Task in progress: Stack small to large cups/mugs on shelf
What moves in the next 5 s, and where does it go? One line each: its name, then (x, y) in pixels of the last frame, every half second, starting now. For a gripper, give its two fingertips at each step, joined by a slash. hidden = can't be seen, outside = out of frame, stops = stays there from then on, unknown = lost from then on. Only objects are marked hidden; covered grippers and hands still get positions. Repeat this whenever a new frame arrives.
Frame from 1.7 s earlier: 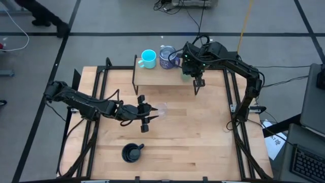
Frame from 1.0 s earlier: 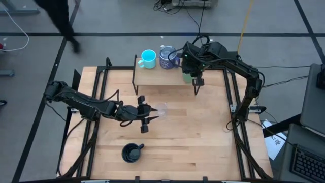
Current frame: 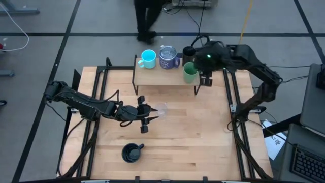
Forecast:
robot's left gripper: (158, 111)/(159, 117) (157, 113)/(157, 119) (147, 117)/(147, 123) (136, 128)/(137, 134) (129, 137)/(129, 143) (126, 134)/(127, 139) (127, 130)/(128, 136) stops
robot's right gripper: (196, 71)/(197, 65) (197, 99)/(197, 94) (181, 133)/(180, 128) (175, 139)/(174, 134) (165, 139)/(164, 134) (149, 147)/(148, 139) (142, 149)/(139, 140) (142, 147)/(140, 142) (143, 149)/(141, 147) (142, 150)/(140, 145) (142, 153)/(141, 150)

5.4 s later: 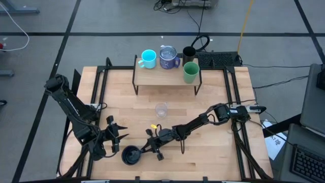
dark navy mug: (132, 155) (134, 150) (146, 144) (156, 129) (157, 123) (158, 117) (158, 117) (160, 112) (162, 112) (164, 110) (164, 107)
robot's left gripper: (128, 129)/(129, 135) (128, 127)/(129, 133) (127, 120)/(129, 126) (128, 117)/(130, 122) (129, 115)/(131, 121) (129, 115)/(131, 121) (129, 115)/(131, 121) (130, 117)/(132, 122) (137, 118)/(139, 124) (148, 113)/(148, 122) (161, 112)/(159, 120)
robot's right gripper: (141, 152)/(141, 150) (143, 147)/(143, 146) (156, 142)/(155, 140) (166, 129)/(166, 127) (168, 124)/(168, 122) (169, 118)/(169, 117) (168, 121)/(168, 119) (171, 115)/(171, 114) (174, 116)/(174, 114) (174, 114)/(174, 113) (173, 112)/(174, 110)

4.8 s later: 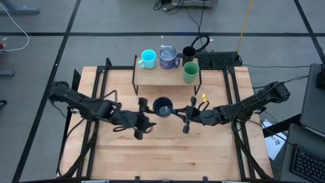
dark navy mug: (164, 107) (164, 107) (164, 107) (166, 109) (169, 104) (172, 90) (171, 79) (169, 75) (167, 74) stops
robot's left gripper: (158, 113)/(156, 123) (162, 110)/(160, 116) (162, 114)/(162, 115) (163, 115)/(163, 116) (165, 112)/(165, 112) (168, 94)/(168, 95) (171, 82)/(170, 83) (169, 79)/(169, 79) (166, 76)/(166, 77) (165, 73)/(166, 73) (169, 74)/(169, 75)
robot's right gripper: (173, 112)/(174, 110) (173, 112)/(174, 110) (173, 111)/(174, 109) (180, 114)/(182, 107) (190, 116)/(192, 109) (192, 124)/(193, 117) stops

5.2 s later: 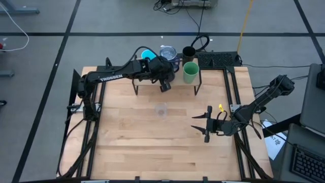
robot's left gripper: (169, 74)/(169, 75) (169, 75)/(170, 76) (172, 75)/(172, 75) (173, 74)/(173, 76) (174, 74)/(174, 76) (167, 78)/(167, 81) (163, 100)/(163, 103) (161, 113)/(161, 116) (158, 115)/(158, 119) (166, 113)/(166, 120) (159, 112)/(159, 119)

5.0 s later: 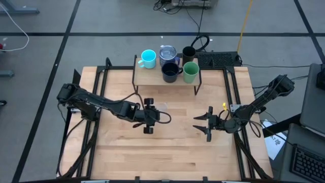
clear plastic cup: (161, 110) (161, 110) (161, 110) (161, 110) (161, 110) (161, 110) (160, 110) (159, 109) (158, 107) (157, 103) (155, 101)
robot's left gripper: (159, 112)/(159, 119) (158, 111)/(157, 118) (160, 112)/(159, 118) (161, 109)/(159, 115) (161, 112)/(160, 118) (160, 111)/(158, 117) (160, 111)/(159, 116) (160, 114)/(159, 114) (159, 110)/(159, 110) (155, 107)/(154, 107) (149, 107)/(149, 107)

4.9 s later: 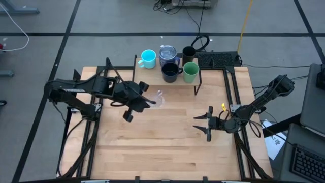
clear plastic cup: (157, 100) (155, 102) (157, 101) (157, 99) (156, 93) (155, 86) (152, 76) (149, 67) (151, 74) stops
robot's left gripper: (150, 106)/(150, 106) (147, 108)/(147, 108) (148, 105)/(148, 105) (150, 105)/(150, 105) (152, 104)/(152, 104) (152, 98)/(152, 98) (149, 80)/(149, 80) (145, 72)/(145, 72) (145, 79)/(145, 79) stops

